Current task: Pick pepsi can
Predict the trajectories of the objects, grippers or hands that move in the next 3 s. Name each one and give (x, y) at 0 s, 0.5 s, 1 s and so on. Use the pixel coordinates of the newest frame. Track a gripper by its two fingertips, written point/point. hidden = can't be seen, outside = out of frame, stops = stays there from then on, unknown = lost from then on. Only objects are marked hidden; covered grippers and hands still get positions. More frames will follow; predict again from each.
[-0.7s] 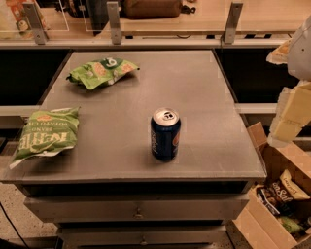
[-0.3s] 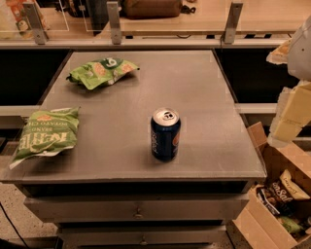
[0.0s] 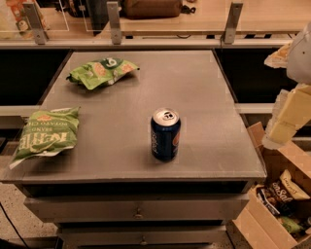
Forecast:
blue pepsi can: (166, 135) (166, 135) (166, 135) (166, 135) (162, 132) (160, 126) (166, 120)
robot gripper: (268, 144)/(266, 62) (232, 155)/(238, 83) (202, 162)/(209, 95) (176, 164)/(182, 101) (158, 154)/(164, 106) (148, 142)/(155, 108) (154, 133)/(160, 106)

